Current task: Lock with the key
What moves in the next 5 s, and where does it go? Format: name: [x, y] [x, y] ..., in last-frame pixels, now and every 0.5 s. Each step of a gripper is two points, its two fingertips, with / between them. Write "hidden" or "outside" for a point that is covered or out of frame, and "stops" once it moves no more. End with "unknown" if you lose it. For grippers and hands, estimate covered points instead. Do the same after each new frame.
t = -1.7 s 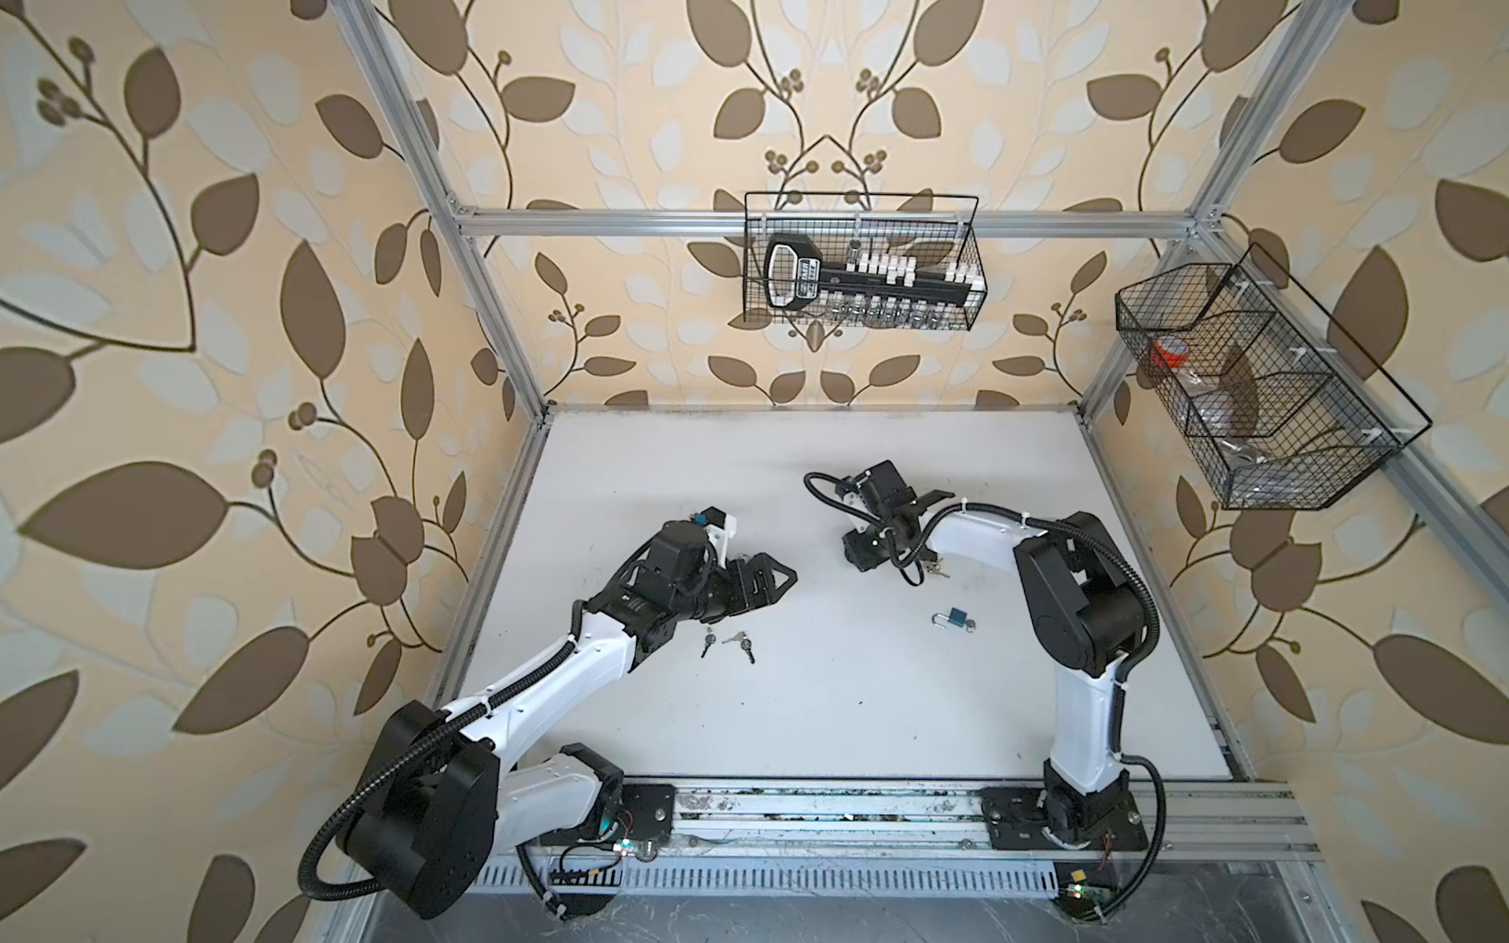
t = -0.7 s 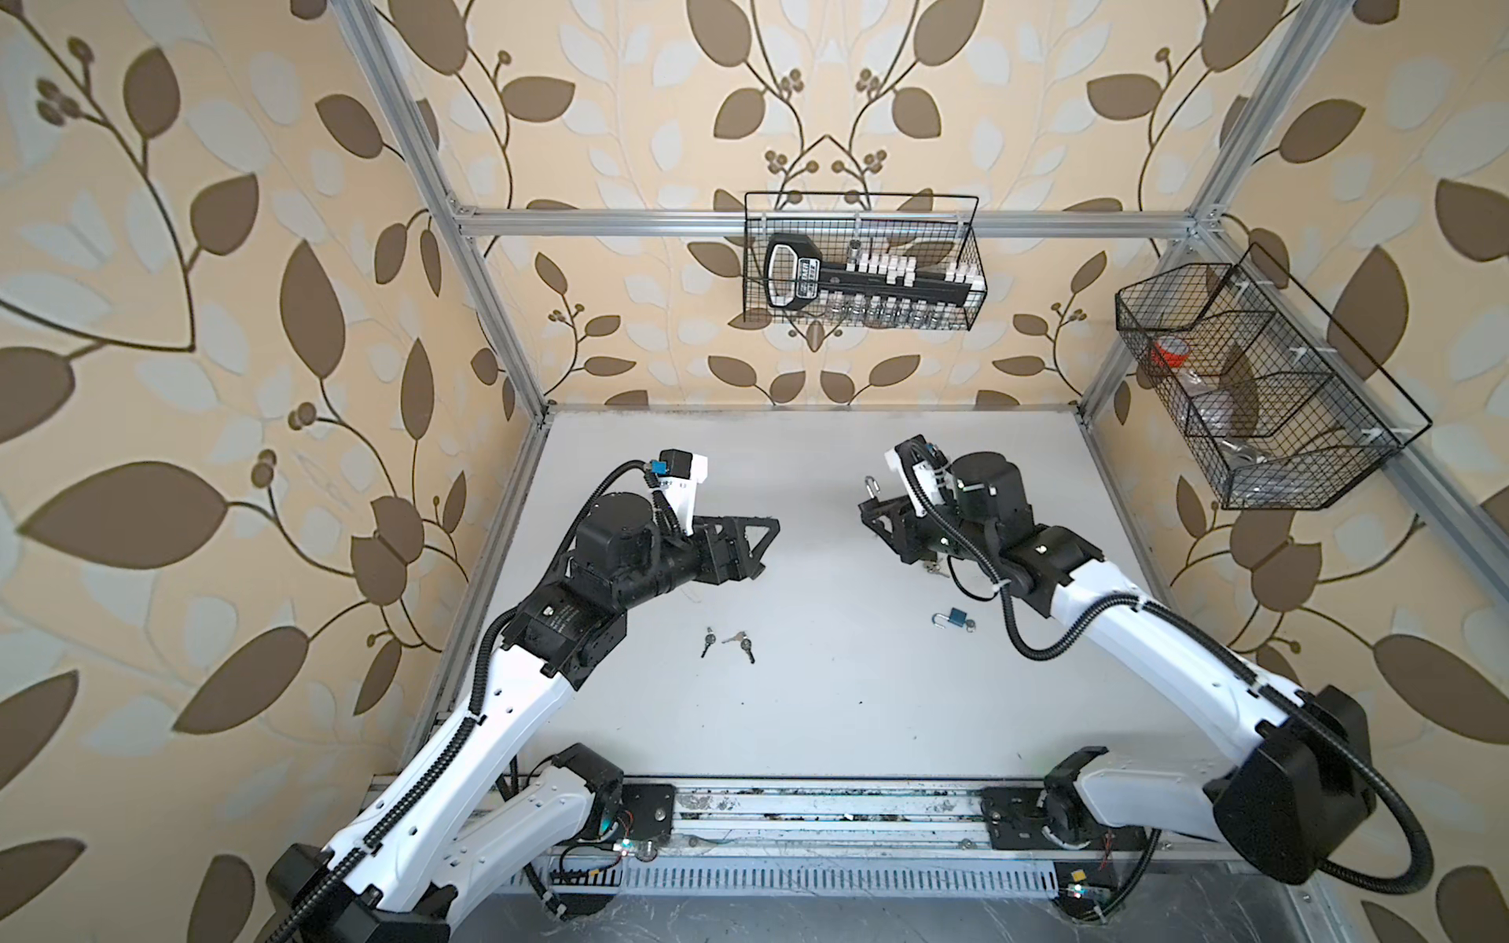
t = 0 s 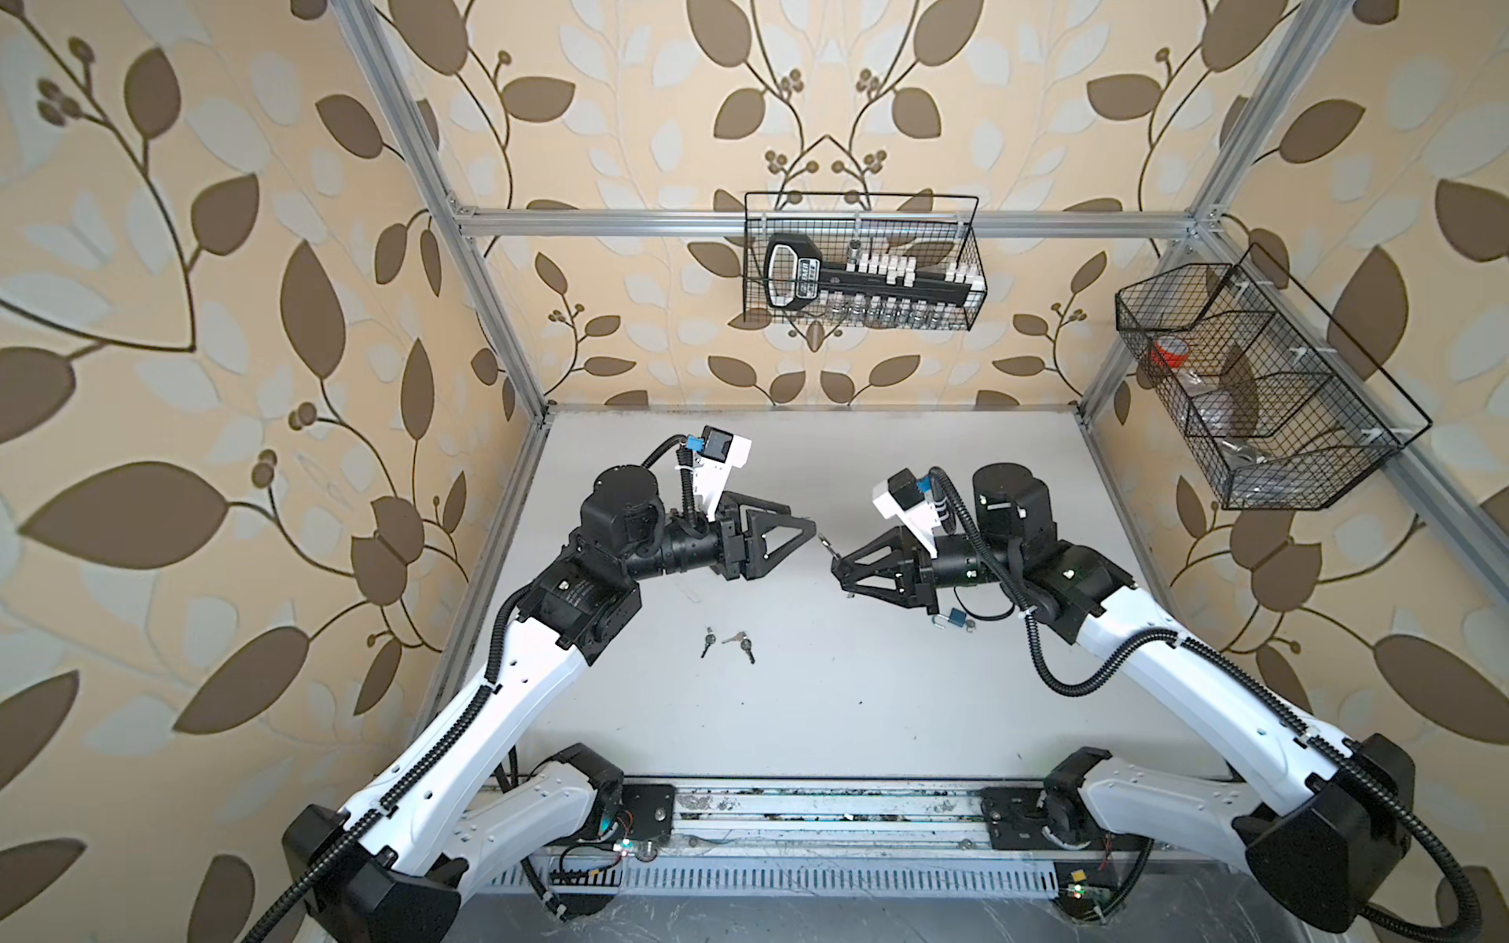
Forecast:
black padlock: [835, 561] [834, 562] [832, 563] [829, 562] [826, 561] [817, 541] stops
silver keys on ring: [849, 587] [844, 590] [840, 594] [846, 592] [849, 590] [834, 558] [839, 553] [844, 557] [846, 567] stops
robot's left gripper: [791, 512]/[814, 528] [819, 533]/[833, 547] [821, 538]/[829, 547] [823, 539]/[824, 541] [821, 536]/[822, 537] [801, 522]/[803, 523] stops
robot's right gripper: [842, 581]/[843, 567] [828, 595]/[826, 579] [837, 580]/[835, 564] [838, 577]/[837, 561] [845, 576]/[846, 549] [874, 533]/[889, 508] [854, 551]/[853, 522] [832, 554]/[838, 519] [822, 554]/[825, 528] [825, 542]/[826, 534] [822, 541]/[823, 535]

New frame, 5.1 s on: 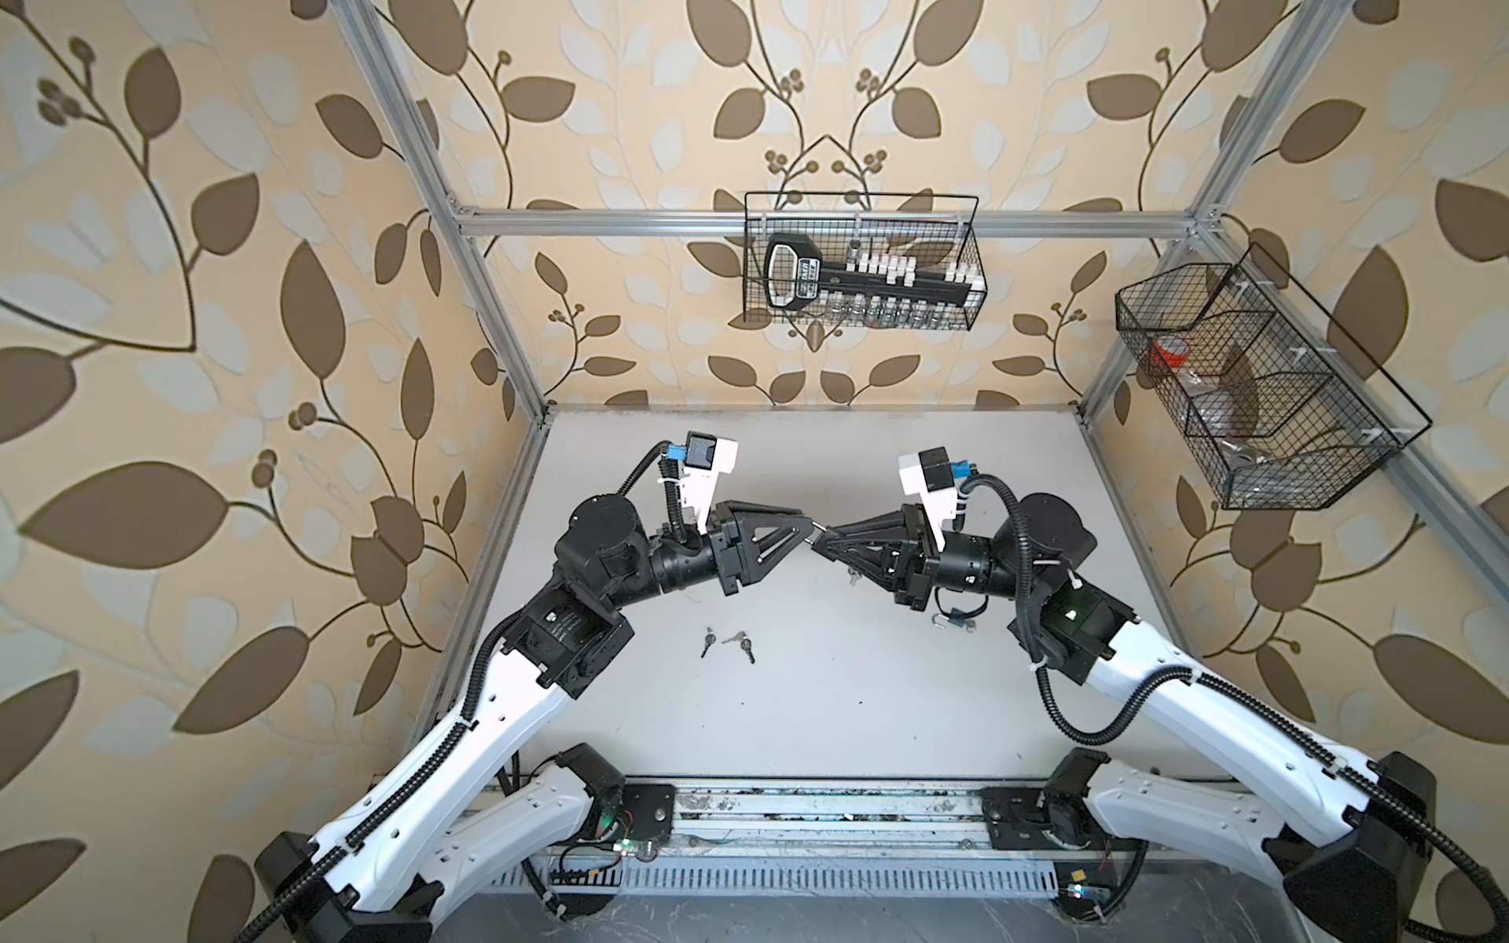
robot's left gripper: [803, 516]/[812, 525] [809, 522]/[818, 534] [823, 542]/[825, 546] [823, 539]/[824, 541] [824, 534]/[825, 535] [823, 531]/[824, 533] [822, 532]/[822, 534] [821, 536]/[822, 538] stops
robot's right gripper: [828, 542]/[828, 536] [843, 559]/[842, 553] [846, 558]/[845, 552] [857, 563]/[853, 540] [850, 556]/[847, 536] stops

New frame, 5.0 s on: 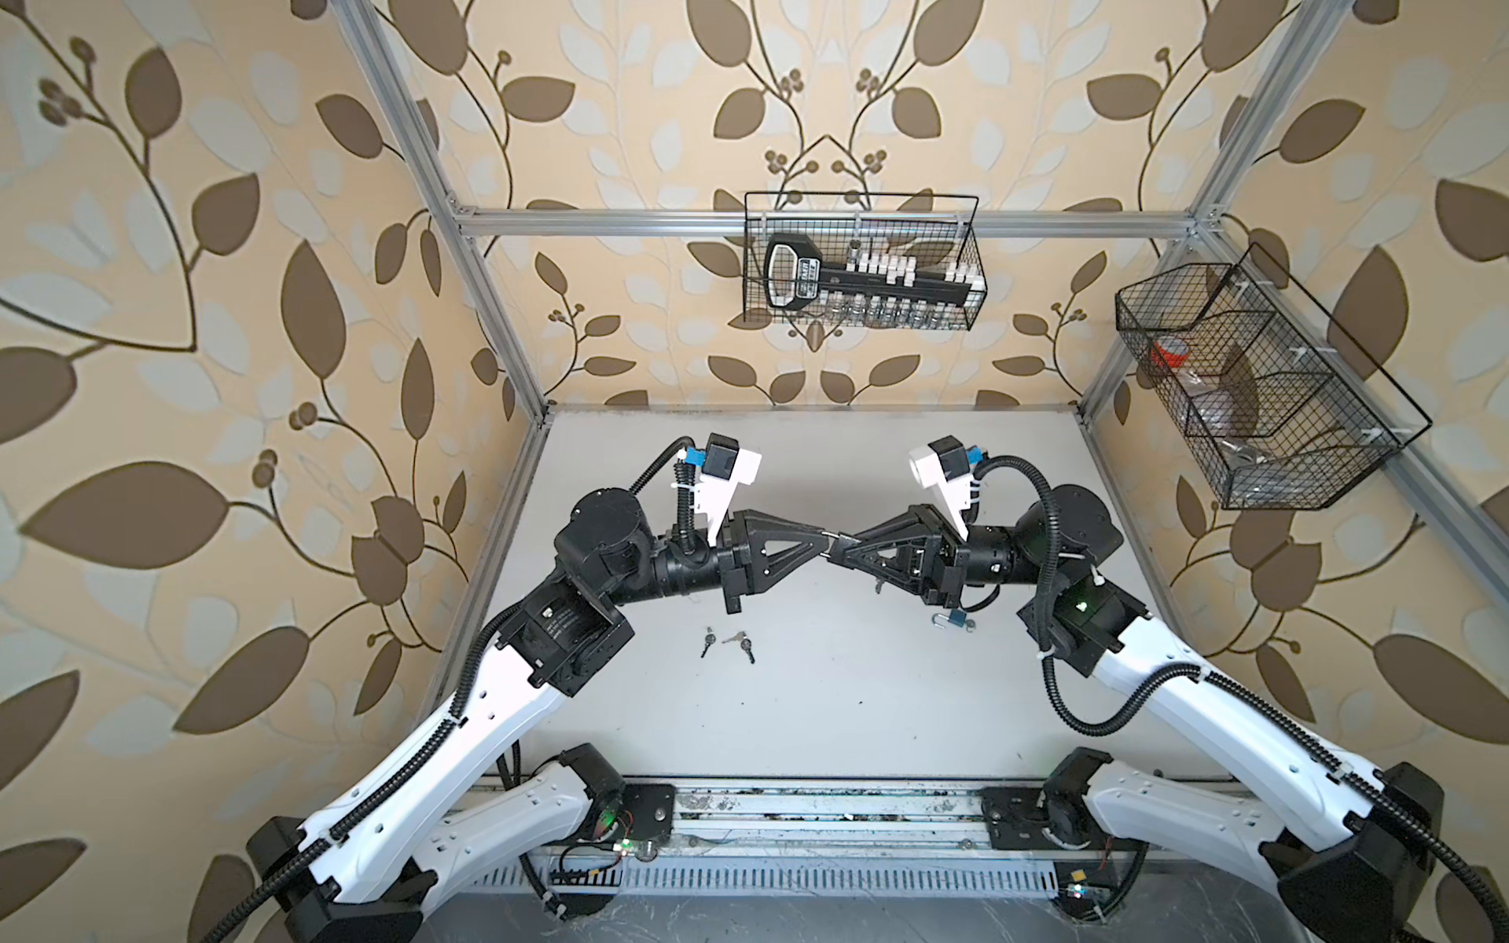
black padlock: [839, 549] [846, 549] [851, 554] [832, 561] [810, 557] [789, 540] [788, 540] [788, 540] [788, 542] [782, 546] [778, 556]
silver keys on ring: [879, 578] [884, 578] [891, 580] [860, 577] [832, 567] [808, 551] [804, 552] [802, 552] [798, 555] [806, 553] [818, 568]
robot's left gripper: [831, 543]/[832, 545] [839, 546]/[840, 548] [851, 550]/[852, 553] [832, 581]/[834, 584] [791, 544]/[794, 545] [776, 536]/[779, 538] [776, 537]/[779, 538] [777, 537]/[780, 538] [776, 539]/[779, 540] [772, 539]/[775, 540] [772, 554]/[775, 555]
robot's right gripper: [844, 554]/[841, 549] [847, 555]/[845, 550] [855, 558]/[853, 551] [861, 587]/[861, 555] [852, 576]/[869, 551] [796, 584]/[817, 557] [794, 556]/[813, 537] [797, 551]/[807, 541] [801, 551]/[802, 550] [820, 535]/[821, 534] [823, 559]/[824, 558]

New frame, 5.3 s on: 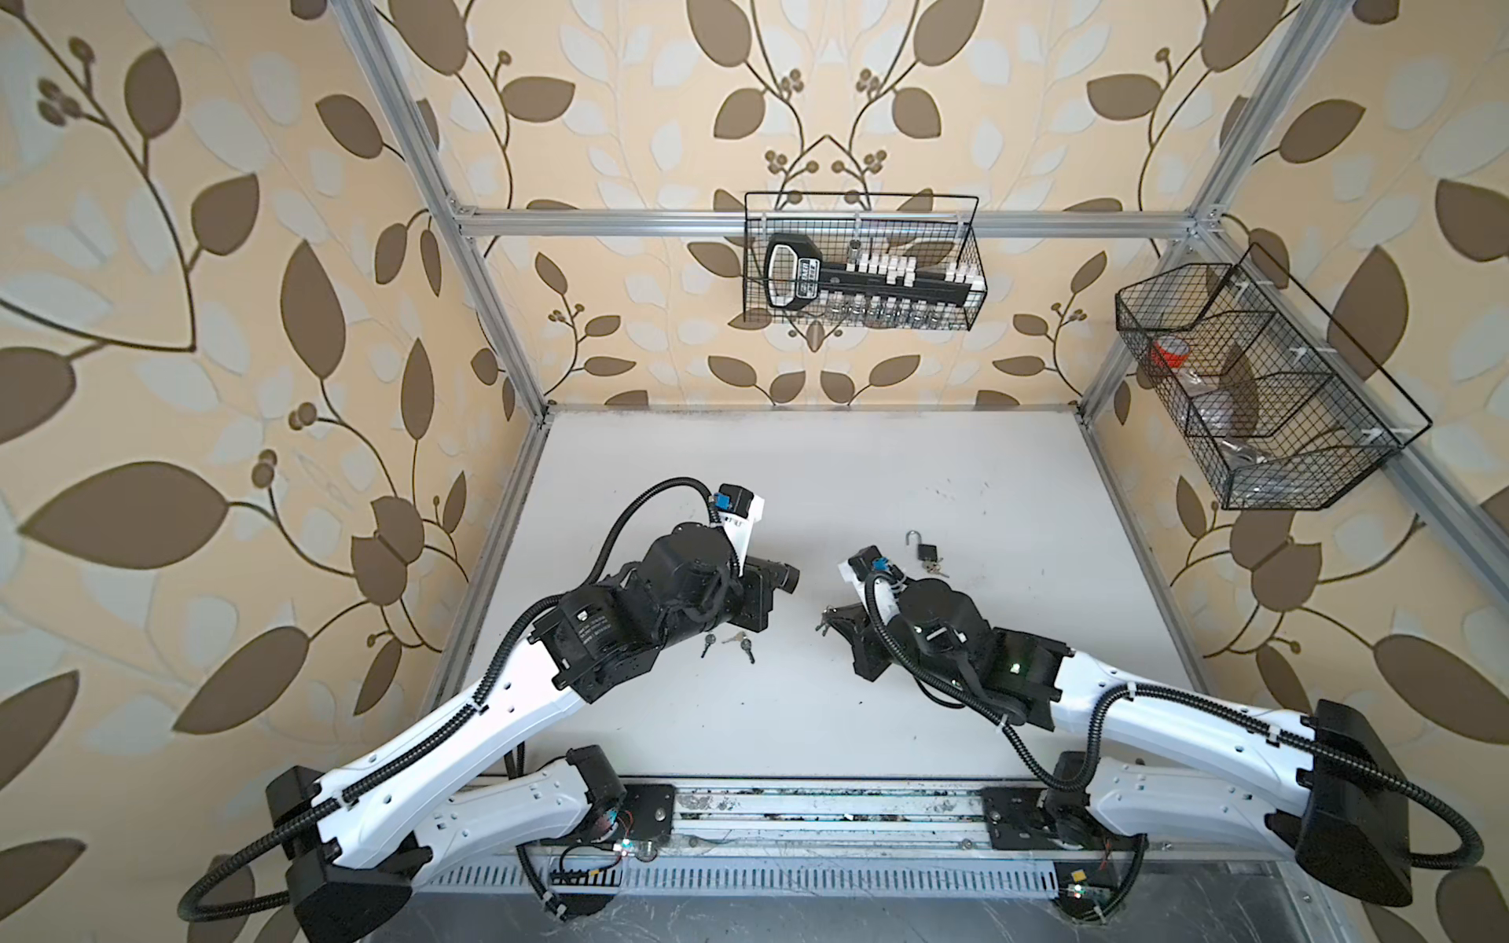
black padlock: [783, 575] [762, 585] hidden [700, 563] [705, 566] [709, 561] [710, 561] [712, 561] [776, 559] [822, 593] [818, 587]
silver keys on ring: [823, 622] [837, 627] [825, 644] [785, 669] [773, 675] [776, 654] stops
robot's left gripper: [779, 570]/[782, 571] [755, 578]/[758, 578] [738, 566]/[741, 565] [695, 567]/[698, 567] [695, 560]/[698, 559] [697, 557]/[700, 557] [697, 555]/[700, 554] [703, 556]/[705, 555] [766, 551]/[768, 551] [814, 582]/[816, 583] [812, 577]/[813, 578]
robot's right gripper: [829, 616]/[830, 615] [841, 619]/[843, 619] [829, 637]/[830, 636] [775, 661]/[776, 660] [776, 667]/[777, 666] [779, 645]/[781, 644] [777, 636]/[780, 635] [782, 639]/[795, 633] [835, 576]/[866, 557] [834, 608]/[859, 558] [816, 613]/[835, 571]

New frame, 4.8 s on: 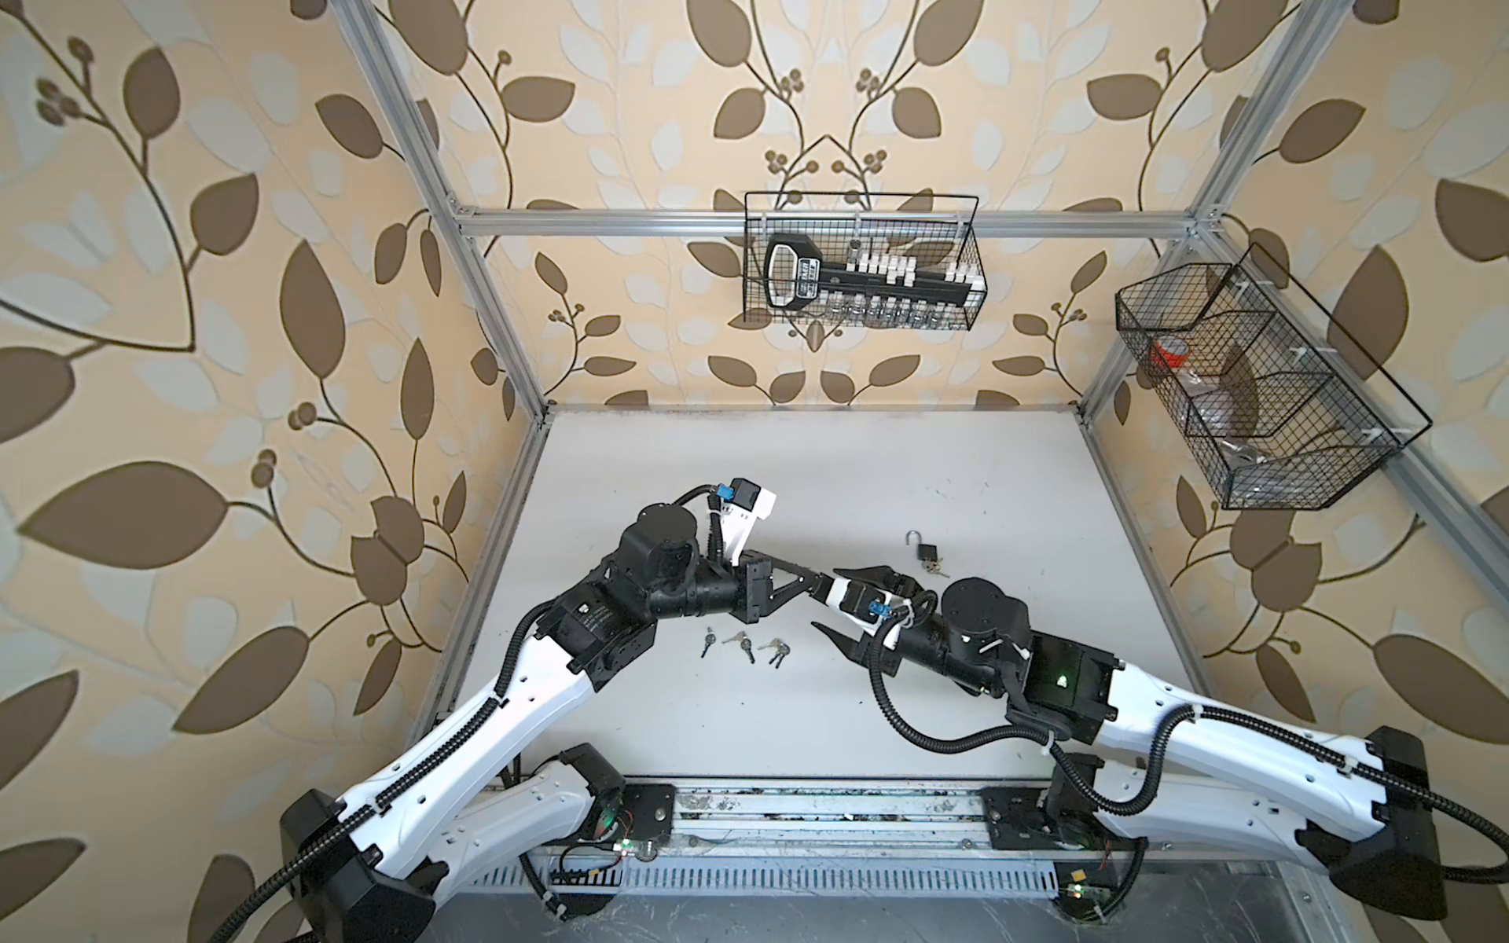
black padlock: [818, 587] [818, 587] [819, 584] [821, 572] [813, 569] [799, 572] [791, 569] [788, 568] [788, 568] [788, 568] hidden
robot's left gripper: [812, 578]/[814, 578] [813, 578]/[814, 579] [811, 576]/[813, 577] [756, 549]/[792, 552] [684, 565]/[735, 543] [673, 576]/[707, 539] [677, 576]/[708, 539] [678, 578]/[707, 540] [679, 583]/[709, 546] [729, 601]/[772, 581] [819, 614]/[873, 617]
robot's right gripper: [814, 622]/[835, 574] [812, 606]/[829, 569] [813, 597]/[824, 575] [824, 580]/[835, 561] [806, 575]/[817, 562] [797, 574]/[808, 564] [787, 572]/[799, 563] [784, 574]/[796, 564] [781, 576]/[798, 562] [857, 570]/[880, 563] [939, 578]/[964, 583]

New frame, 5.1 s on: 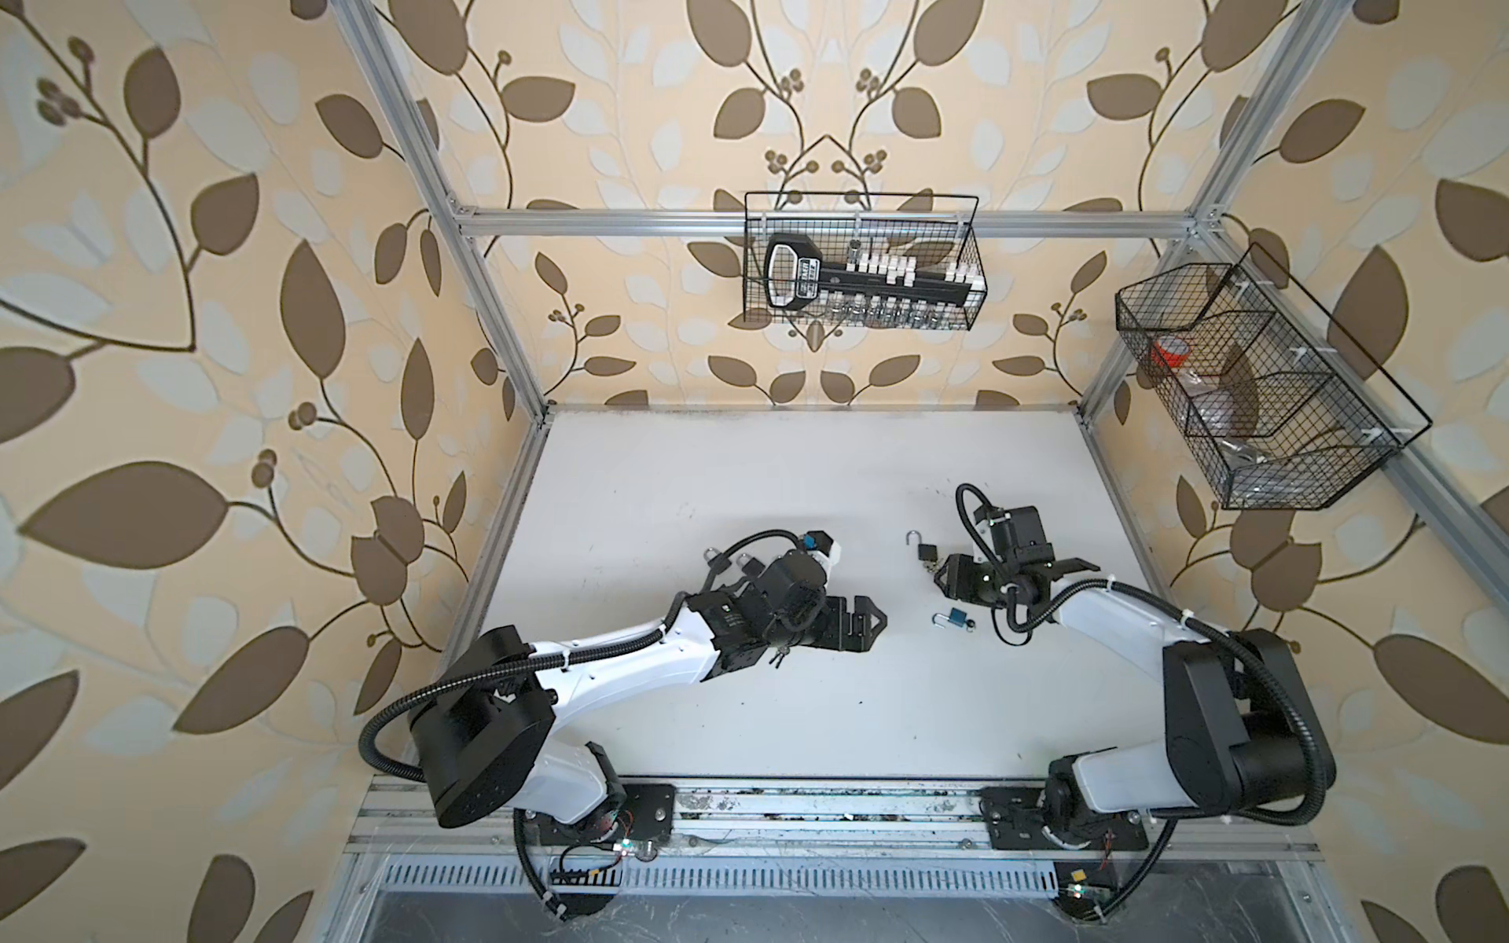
black padlock: [924, 552] [924, 552] [923, 551] [922, 547] [922, 542] [894, 521] [832, 564] stops
silver keys on ring: [936, 571] [936, 571] [936, 571] [936, 570] [936, 569] [905, 549] [853, 593] [849, 590] [849, 594] [854, 595] [844, 582]
robot's left gripper: [829, 615]/[883, 619] [828, 614]/[883, 619] [835, 595]/[890, 597] [834, 594]/[889, 596] [825, 584]/[879, 584] [772, 543]/[817, 539] [798, 547]/[822, 552] [805, 552]/[822, 556] [815, 552]/[817, 553] [819, 553]/[821, 554] [824, 532]/[826, 533]
robot's right gripper: [937, 578]/[962, 584] [917, 549]/[943, 551] [918, 550]/[943, 551] [916, 552]/[937, 552] [920, 552]/[935, 552] [891, 523]/[905, 518] [827, 572]/[838, 559] [828, 570]/[838, 556] [826, 571]/[835, 557] [842, 565]/[858, 539] [860, 572]/[879, 533]

